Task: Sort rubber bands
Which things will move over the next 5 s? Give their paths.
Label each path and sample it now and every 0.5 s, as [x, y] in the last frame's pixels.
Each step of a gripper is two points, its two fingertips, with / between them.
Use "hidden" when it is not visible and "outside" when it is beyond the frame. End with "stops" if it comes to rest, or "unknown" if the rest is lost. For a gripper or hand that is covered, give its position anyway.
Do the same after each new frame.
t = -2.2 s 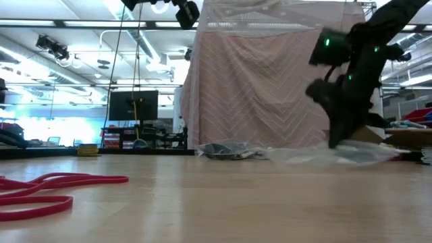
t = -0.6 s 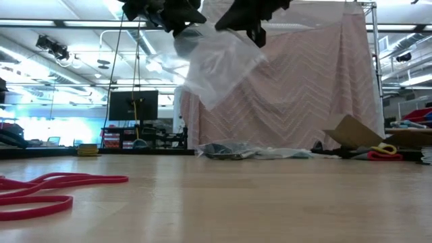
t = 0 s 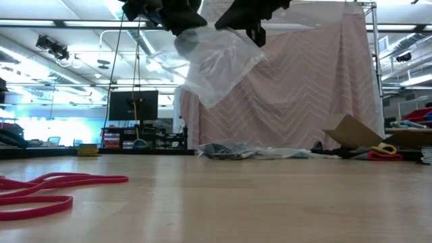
clear plastic zip bag: [207, 65] [206, 73] [199, 63] [192, 54] [186, 44] [191, 50] [196, 57] [198, 61] [197, 61] [193, 45] [188, 28]
robot's left gripper: [206, 25]/[205, 24] [202, 34]/[202, 34] [194, 27]/[194, 27] [194, 23]/[194, 23] [201, 10]/[201, 10] [192, 21]/[192, 21] [197, 15]/[197, 15] [199, 23]/[199, 23] [199, 21]/[199, 21] [205, 9]/[205, 9] [205, 6]/[205, 6]
robot's right gripper: [217, 28]/[217, 28] [215, 17]/[216, 25] [222, 32]/[223, 37] [224, 34]/[224, 34] [219, 29]/[219, 29] [219, 28]/[219, 28] [220, 29]/[220, 29] [216, 19]/[216, 19] [221, 29]/[221, 29] [230, 42]/[230, 42] [217, 20]/[217, 29]

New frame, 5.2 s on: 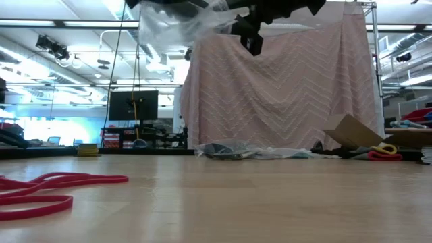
clear plastic zip bag: [186, 22] [184, 42] [182, 62] [189, 58] [177, 46] [169, 32] [176, 66] [173, 72] [188, 65] [178, 42] [172, 25]
robot's left gripper: [209, 9]/[209, 9] [213, 36]/[213, 36] [210, 43]/[210, 43] [195, 32]/[195, 32] [190, 23]/[190, 23] [187, 25]/[187, 25] [185, 23]/[185, 23] [183, 27]/[183, 27] [190, 21]/[190, 21] [200, 12]/[200, 12] [200, 12]/[200, 12]
robot's right gripper: [215, 13]/[215, 30] [196, 23]/[198, 42] [196, 31]/[199, 47] [199, 16]/[199, 35] [198, 4]/[197, 22] [203, 3]/[202, 9] [202, 24]/[202, 24] [203, 25]/[203, 25] [212, 46]/[212, 46] [203, 34]/[203, 41] [192, 20]/[193, 42]

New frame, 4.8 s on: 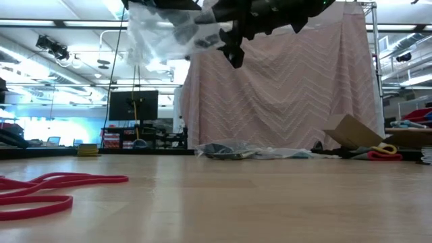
clear plastic zip bag: [173, 31] [170, 15] [173, 28] [175, 32] [175, 34] [176, 36] [183, 47] [190, 68] [164, 76] [129, 47] [104, 35]
robot's left gripper: [200, 12]/[200, 12] [200, 20]/[200, 20] [203, 18]/[203, 18] [206, 22]/[206, 22] [209, 23]/[209, 23] [210, 23]/[210, 23] [201, 30]/[201, 30] [183, 20]/[183, 20] [176, 30]/[176, 30] outside outside
robot's right gripper: [196, 24]/[197, 43] [188, 9]/[188, 31] [188, 14]/[188, 34] [188, 16]/[189, 33] [188, 17]/[189, 34] [189, 17]/[189, 34] [192, 19]/[193, 36] outside/[196, 11] outside/[202, 3] [211, 48]/[209, 59] [192, 78]/[189, 95]

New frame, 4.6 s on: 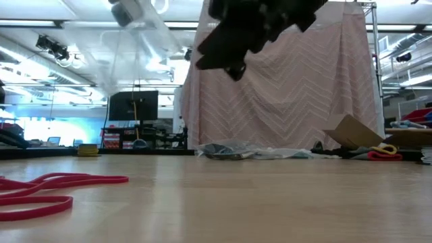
clear plastic zip bag: [121, 39] [100, 33] [77, 39] hidden hidden hidden [67, 2] [64, 3] [64, 3] hidden hidden
red rubber band: [57, 184] [57, 184] [57, 184] [57, 184] [57, 184] [62, 182] [66, 178] [83, 170] [93, 167] stops
red rubber band: [37, 181] [37, 181] [37, 181] [37, 181] [37, 181] [39, 181] [49, 175] [91, 168] [110, 167] stops
red rubber band: [28, 208] [28, 208] [28, 208] [28, 208] [28, 208] [28, 204] [30, 206] [30, 206] [30, 206] [30, 206] [32, 199]
robot's left gripper: outside outside [97, 4]/[97, 4] outside outside outside outside outside outside stops
robot's right gripper: [203, 54]/[201, 66] [194, 76]/[191, 92] [173, 18]/[168, 34] outside outside outside [43, 192]/[43, 192] [106, 175]/[106, 175] [77, 145]/[77, 145] [65, 178]/[65, 178] [56, 191]/[56, 191]

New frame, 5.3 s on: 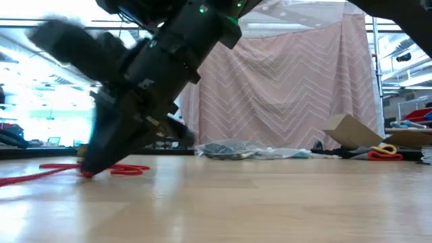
clear plastic zip bag: [67, 3] [70, 4] [64, 10] [59, 16] [57, 18] [62, 19] [75, 19] [88, 19] [106, 15] [123, 24] [138, 53]
red rubber band: [95, 167] [99, 165] [99, 165] [99, 165] [99, 165] [126, 150] [194, 112] [262, 74] [300, 134] [316, 169] [319, 171]
red rubber band: [110, 167] [117, 166] [117, 166] [117, 166] [118, 166] [142, 151] [199, 115] [256, 79] [273, 137] [273, 169] [272, 169]
red rubber band: [39, 177] [77, 174] [77, 174] [77, 174] [77, 174] [111, 160] [195, 125] [279, 91] [300, 143] [302, 174] [301, 175]
robot's left gripper: outside outside outside outside outside outside outside outside outside outside [137, 10]/[137, 10]
robot's right gripper: [98, 178]/[98, 178] [125, 163]/[125, 163] [118, 153]/[118, 153] [111, 133]/[118, 138] [123, 138]/[134, 145] [122, 170]/[130, 170] [185, 168]/[185, 168] [250, 45]/[250, 45] [274, 54]/[275, 55] [285, 61]/[292, 74] [288, 83]/[294, 95]

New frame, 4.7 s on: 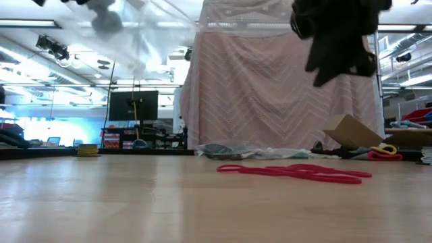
clear plastic zip bag: [130, 30] [143, 69] [148, 59] [148, 57] [149, 58] [150, 58] [154, 59] [163, 58] [175, 59] [181, 64] [182, 69]
red rubber band: [319, 171] [319, 171] [319, 171] [319, 171] [319, 171] [307, 146] [266, 45] [242, 30] [233, 5] [236, 5] [242, 1]
robot's left gripper: outside [143, 21]/[143, 21] [146, 8]/[146, 8] [145, 7]/[145, 7] [145, 8]/[145, 8] [145, 8]/[145, 8] [151, 8]/[151, 8] [154, 10]/[154, 10] [170, 12]/[170, 12] [173, 16]/[173, 16] [180, 18]/[180, 18]
robot's right gripper: [307, 73]/[313, 85] [277, 103]/[283, 112] [303, 163]/[305, 166] [259, 106]/[259, 106] [302, 157]/[309, 164] [281, 148]/[281, 148] [271, 32]/[271, 32] [243, 0]/[243, 0] outside outside outside

